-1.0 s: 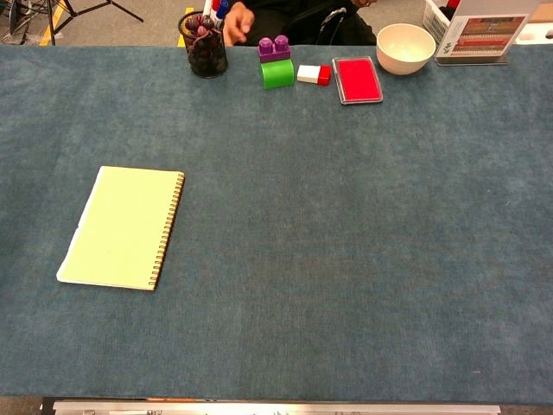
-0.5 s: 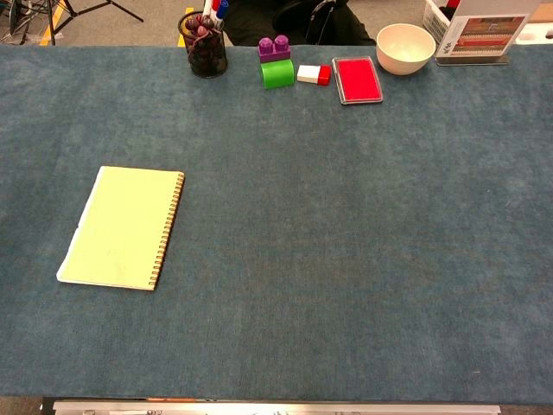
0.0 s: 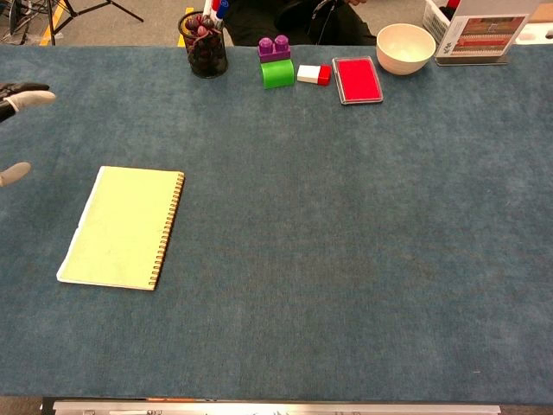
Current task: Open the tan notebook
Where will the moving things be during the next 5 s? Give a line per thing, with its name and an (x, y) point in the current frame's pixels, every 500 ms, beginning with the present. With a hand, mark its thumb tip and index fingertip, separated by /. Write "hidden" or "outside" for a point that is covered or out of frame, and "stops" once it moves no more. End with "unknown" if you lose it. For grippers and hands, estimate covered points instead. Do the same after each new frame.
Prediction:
tan spiral notebook: (122, 227) (122, 227) (122, 227) (122, 227) (125, 228) (146, 230) (174, 228) (200, 228) (220, 232) (231, 234) (230, 233)
white and black robot hand: (29, 166)/(54, 97) (71, 192)/(112, 131) (76, 209)/(128, 157) (76, 215)/(128, 164) (84, 223)/(136, 172) (104, 224)/(152, 168) (131, 223)/(171, 158) (160, 219)/(194, 176) (189, 217)/(218, 188) (208, 212)/(224, 203) (206, 207)/(213, 206)
human hand: outside (332, 2)/(326, 6) (330, 1)/(324, 3) (328, 0)/(321, 3) outside outside (356, 10)/(348, 17) (353, 4)/(346, 11) (344, 3)/(337, 10) stops

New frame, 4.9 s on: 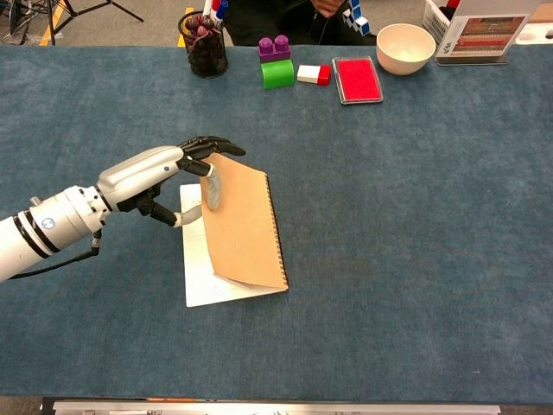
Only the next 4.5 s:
tan spiral notebook: (231, 233) (225, 231) (194, 212) (149, 178) (136, 172) (154, 193) (160, 215) (173, 236) (176, 239) (176, 239)
white and black robot hand: (206, 208)/(213, 207) (206, 201)/(214, 202) (168, 182)/(178, 182) (118, 146)/(128, 150) (118, 141)/(129, 146) (156, 166)/(167, 174) (185, 203)/(195, 215) (210, 243)/(247, 224) (208, 226)/(249, 186) (96, 166)/(122, 117)
human hand: (341, 3)/(334, 11) (341, 3)/(334, 11) (339, 6)/(332, 14) (344, 5)/(339, 12) (353, 4)/(348, 11) (349, 2)/(342, 9) stops

